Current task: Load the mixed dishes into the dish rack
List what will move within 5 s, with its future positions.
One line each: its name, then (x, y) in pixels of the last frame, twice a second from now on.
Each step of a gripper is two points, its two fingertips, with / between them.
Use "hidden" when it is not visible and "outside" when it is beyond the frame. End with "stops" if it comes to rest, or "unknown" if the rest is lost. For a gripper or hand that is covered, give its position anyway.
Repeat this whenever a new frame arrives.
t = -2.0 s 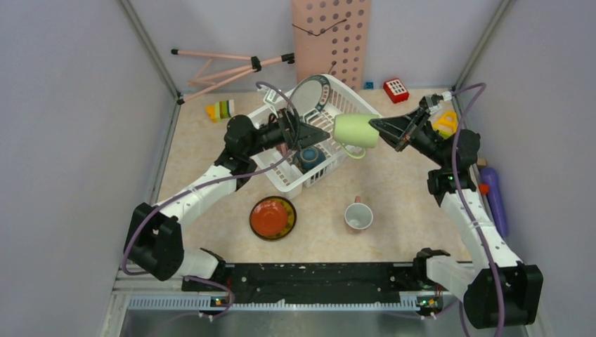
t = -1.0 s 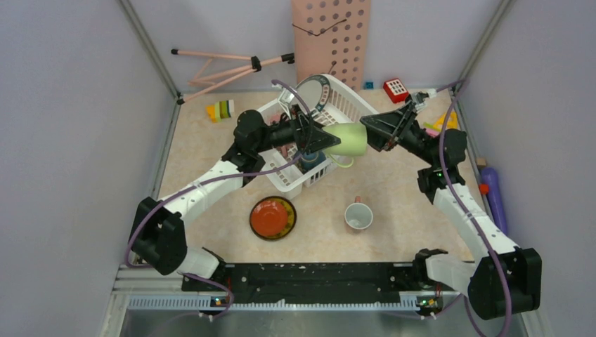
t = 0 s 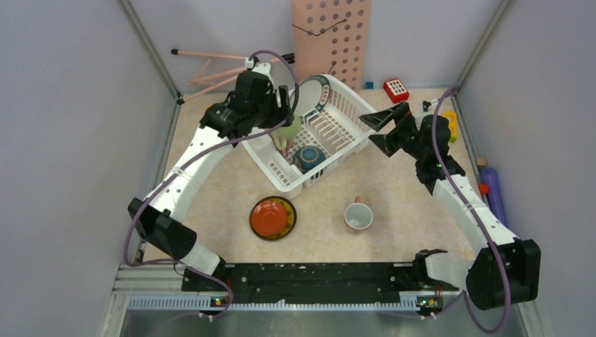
light green mug: (287, 130) (278, 148) (274, 159) stops
robot's left gripper: (270, 118)/(291, 117) (266, 138)/(287, 137) (262, 154)/(282, 152) (260, 153)/(285, 151) (255, 149)/(282, 147) (244, 158)/(271, 155) (249, 196)/(273, 193) (266, 202)/(287, 196) (251, 211)/(270, 200) (242, 234)/(263, 219) (269, 220)/(269, 220)
robot's right gripper: (361, 117)/(369, 135) (365, 118)/(374, 135) (364, 126)/(375, 142) (363, 146)/(381, 158) (358, 167)/(379, 175) (347, 180)/(368, 181) (352, 201)/(373, 200) (358, 200)/(381, 204) (355, 193)/(378, 196) (352, 190)/(375, 194) (349, 189)/(371, 192)

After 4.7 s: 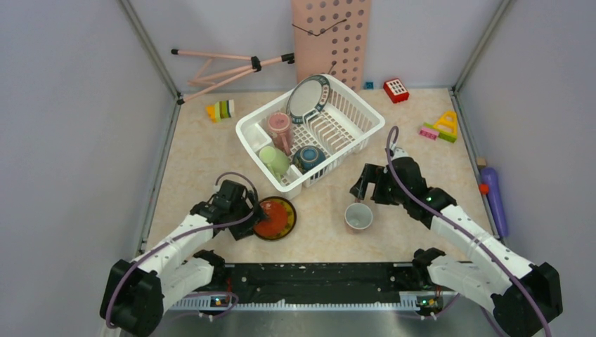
small orange plate: (269, 218) (278, 222) (286, 223) (291, 218) (292, 215) (293, 216) (294, 220) (296, 223) (300, 224) (301, 221) (305, 220)
yellow patterned plate: (273, 218) (285, 223) (296, 226) (303, 219) (304, 216) (304, 218) (305, 221) (307, 222) (310, 221) stops
salmon patterned mug with pale interior: (359, 216) (359, 216) (359, 216) (359, 216) (359, 216) (359, 216) (359, 214) (370, 210) (394, 207) stops
robot's left gripper: (253, 233)/(269, 220) (270, 219)/(271, 218) (275, 225)/(277, 224) (281, 218)/(282, 218) (281, 217)/(283, 216) (281, 217)/(283, 216) (283, 224)/(285, 223) stops
robot's right gripper: (351, 190)/(374, 194) (346, 190)/(368, 192) (332, 191)/(347, 191) (317, 202)/(326, 201) (317, 206)/(323, 205) (320, 208)/(321, 207) (321, 211)/(322, 211) (322, 212)/(323, 212) (325, 210)/(326, 209) (323, 208)/(331, 206) (329, 207)/(330, 207)

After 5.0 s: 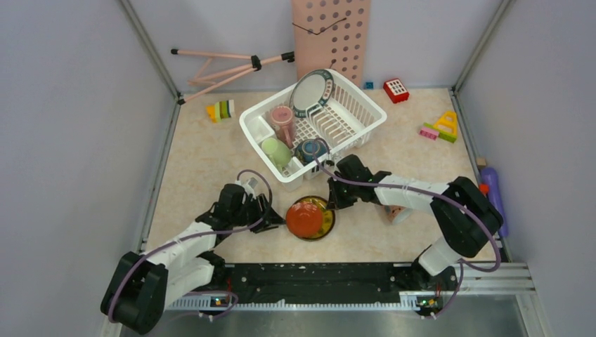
small orange plate: (304, 220) (309, 217) (311, 215) (307, 215) (301, 219) (296, 218) (284, 215) stops
yellow patterned plate: (312, 218) (315, 216) (317, 214) (314, 213) (314, 212) (322, 209) (327, 208) (328, 213) (327, 214) (328, 210) (324, 208)
black plate: hidden hidden hidden (315, 218) (314, 217) (321, 212) (327, 211) (328, 214) (327, 215) (328, 212) (324, 211)
robot's left gripper: (278, 225)/(285, 221) (283, 224)/(284, 224) (280, 224)/(286, 220) (283, 223)/(293, 217) (286, 223)/(295, 217) (289, 225)/(289, 225) (275, 220)/(275, 220) (273, 221)/(273, 221) (273, 220)/(273, 220) (264, 222)/(276, 216) (281, 214)/(290, 210)
robot's right gripper: (329, 207)/(330, 207) (330, 205)/(330, 205) (334, 203)/(335, 203) (328, 204)/(328, 203) (325, 201)/(325, 201) (339, 195)/(339, 195) (346, 199)/(350, 198) (345, 205)/(355, 203) (346, 208)/(349, 208) (348, 199)/(349, 199) (342, 199)/(343, 199)

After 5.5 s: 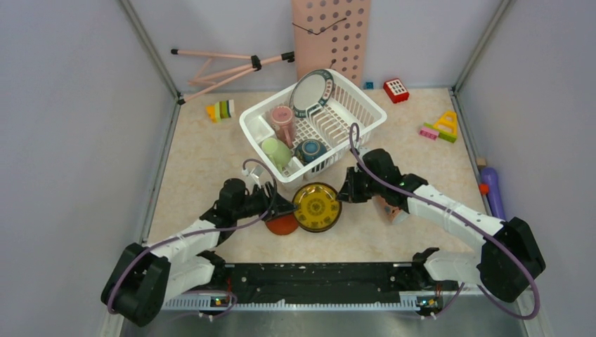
yellow patterned plate: (317, 207) (317, 211) (313, 204) (314, 181) (308, 138) (306, 103) (311, 95) (312, 97) (312, 100) (314, 102) (317, 104)
robot's left gripper: (293, 211)/(298, 207) (301, 214)/(301, 214) (297, 208)/(297, 208) (291, 179)/(291, 179) (278, 130)/(278, 130) (286, 107)/(286, 107) (298, 99)/(298, 99) (301, 91)/(301, 91) (306, 97)/(306, 97) (308, 99)/(308, 99) (307, 100)/(312, 102)
robot's right gripper: (337, 197)/(338, 197) (338, 201)/(342, 201) (337, 198)/(354, 196) (342, 175)/(358, 171) (365, 169)/(384, 168) (373, 170)/(391, 169) (378, 167)/(397, 167) stops

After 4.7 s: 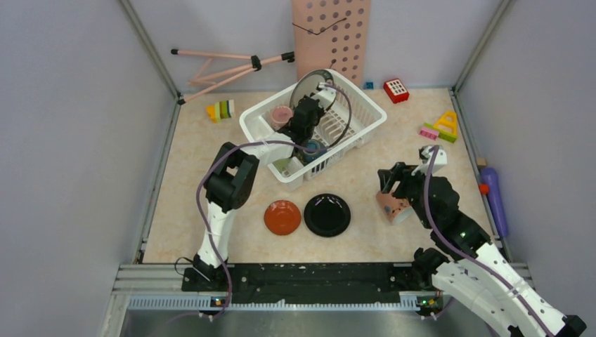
black plate: (327, 215) (327, 215) (327, 215) (327, 215) (327, 215) (326, 215) (326, 213) (329, 198) (330, 190) (328, 188) (317, 130)
robot's left gripper: (308, 104)/(308, 104) (300, 98)/(315, 104) (295, 87)/(319, 95) (286, 116)/(311, 120) (277, 158)/(299, 163) (268, 164)/(291, 168) (264, 168)/(287, 172) (278, 177)/(298, 180) (297, 178)/(311, 180) (311, 183)/(311, 183) (298, 129)/(298, 129)
robot's right gripper: (380, 170)/(399, 170) (373, 173)/(395, 173) (356, 190)/(377, 188) (344, 206)/(363, 204) (339, 211)/(357, 211) (336, 209)/(346, 212) (345, 211)/(345, 211) (352, 189)/(352, 189) (354, 185)/(354, 185) (349, 182)/(352, 182) (358, 171)/(376, 173)

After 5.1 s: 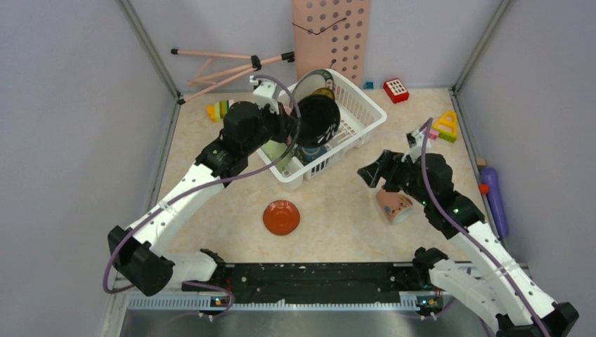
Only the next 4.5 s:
black plate: (315, 121) (317, 94) (319, 101) (320, 107) stops
salmon patterned mug with pale interior: (395, 206) (395, 206) (395, 206) (395, 206) (395, 206) (393, 207) (391, 208) (383, 207) (375, 173) (364, 148)
robot's left gripper: (296, 120)/(296, 120) (301, 99)/(301, 99) (311, 94)/(311, 94) (317, 105)/(317, 105) (310, 98)/(321, 105) (308, 96)/(328, 108) (291, 75)/(316, 85) (273, 84)/(301, 95) (297, 114)/(316, 115) (314, 136)/(329, 143)
robot's right gripper: (360, 170)/(379, 171) (370, 160)/(391, 160) (372, 153)/(394, 153) (373, 152)/(395, 153) (363, 173)/(391, 174) (372, 189)/(400, 190) (375, 206)/(403, 203) (372, 207)/(393, 203) (359, 171)/(380, 169) (350, 144)/(371, 145)

